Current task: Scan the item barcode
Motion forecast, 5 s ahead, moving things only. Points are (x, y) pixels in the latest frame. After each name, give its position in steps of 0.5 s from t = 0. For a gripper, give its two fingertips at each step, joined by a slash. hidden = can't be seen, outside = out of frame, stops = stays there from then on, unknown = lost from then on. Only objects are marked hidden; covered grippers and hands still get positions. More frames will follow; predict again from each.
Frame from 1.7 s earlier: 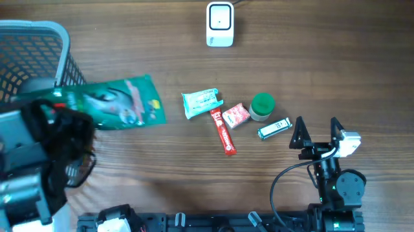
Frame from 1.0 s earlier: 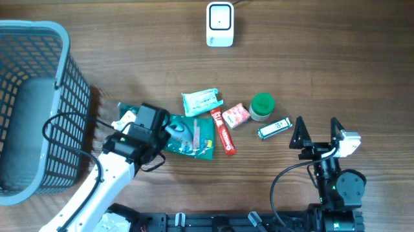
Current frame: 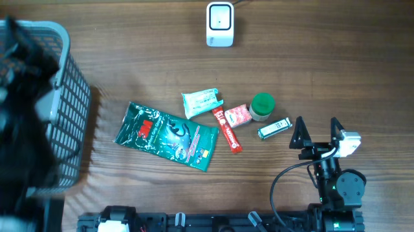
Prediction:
left gripper: (10, 18)/(29, 42) outside outside outside (63, 124)/(98, 113) (93, 132)/(120, 117) (101, 131)/(129, 122) (101, 127)/(135, 122) (100, 125)/(138, 122) stops
right gripper: (299, 117)/(334, 117) (286, 126)/(313, 121) (268, 137)/(287, 125) (261, 145)/(280, 129) (277, 116)/(273, 98) (278, 106)/(274, 89) (274, 99)/(270, 82) (261, 101)/(257, 84) (252, 106)/(261, 93) (253, 108)/(275, 103) (255, 96)/(278, 103)

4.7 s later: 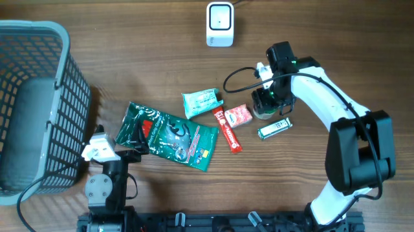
small jar with green lid: (265, 106) (265, 97) (265, 101) (265, 102) (267, 104) (250, 115) (233, 125) (221, 98) hidden hidden hidden
right gripper: (254, 107)/(277, 104) (255, 88)/(278, 102) (252, 82)/(289, 92) (249, 98)/(283, 100) (254, 104)/(279, 103) (237, 109)/(264, 115) (219, 119)/(248, 124) (208, 96)/(236, 99) (205, 58)/(232, 60) (203, 27)/(230, 26) (239, 22)/(265, 20)

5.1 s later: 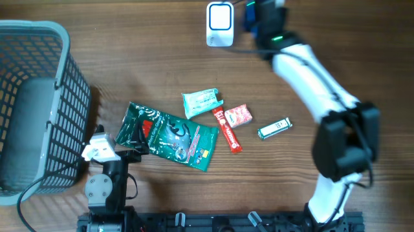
small jar with green lid: hidden (407, 79) (408, 96) (409, 108) stops
green and white gum pack: (275, 128) (275, 128) (275, 128) (275, 128) (275, 128) (275, 128) (275, 129) (273, 130) (272, 132) (264, 145) (266, 155)
right gripper: (246, 21)/(272, 19) (353, 56)/(373, 69) (397, 86)/(413, 104) (359, 89)/(379, 110) (295, 76)/(322, 102) (269, 105)/(293, 128) (268, 117)/(286, 135) (269, 123)/(280, 136) (272, 123)/(282, 133) (269, 135)/(275, 146) (275, 148)/(274, 161)

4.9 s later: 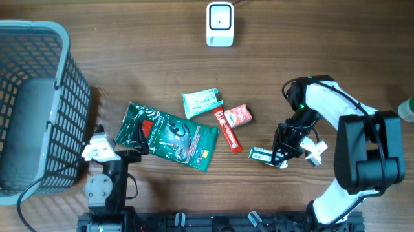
green and white gum pack: (267, 157) (265, 148) (240, 39) (225, 7) (246, 7) (331, 47) (385, 75) stops
small pink packet: (238, 116) (238, 116) (238, 116) (238, 116) (238, 116) (238, 116) (238, 116) (238, 116) (238, 116) (235, 116) (224, 86)
right gripper: (276, 150)/(274, 164) (272, 139)/(275, 152) (243, 30)/(250, 43) (228, 1)/(232, 13) (251, 0)/(256, 11) (335, 40)/(340, 52) (357, 34)/(370, 55) (294, 64)/(303, 69) (247, 116)/(248, 102) (241, 118)/(243, 111) (231, 89)/(232, 84)

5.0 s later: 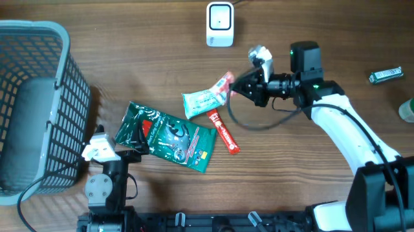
small pink packet: (224, 86) (219, 108) (223, 80) (218, 47) (233, 31) (264, 30) (295, 28) (363, 66) (393, 92) (389, 92) (389, 92)
right gripper: (231, 89)/(232, 84) (227, 103)/(227, 95) (230, 84)/(229, 77) (224, 57)/(224, 51) (239, 43)/(239, 35) (270, 40)/(271, 32) (301, 38)/(303, 28) (370, 72)/(370, 61) (376, 79)/(367, 54) (284, 84)/(275, 61) (213, 102)/(210, 90)

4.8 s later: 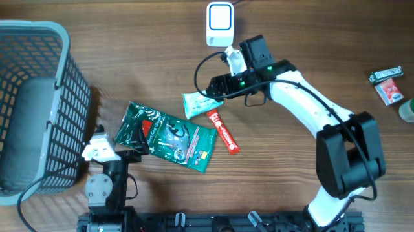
light teal wipes pack: (202, 103) (202, 103) (209, 112) (213, 121) (211, 125) (209, 127) (207, 130) (204, 117) (199, 97) (211, 105) (196, 117)
red stick sachet: (223, 131) (223, 131) (232, 138) (234, 140) (232, 141) (230, 142) (229, 142) (231, 142) stops
right gripper: (214, 100)/(208, 88) (211, 105)/(213, 95) (220, 114)/(218, 110) (223, 121)/(223, 117) (219, 130)/(217, 124) (213, 140)/(210, 131) (209, 147)/(205, 137) (211, 137)/(206, 129) (212, 122)/(208, 117) (213, 124)/(211, 120) (200, 135)/(198, 131)

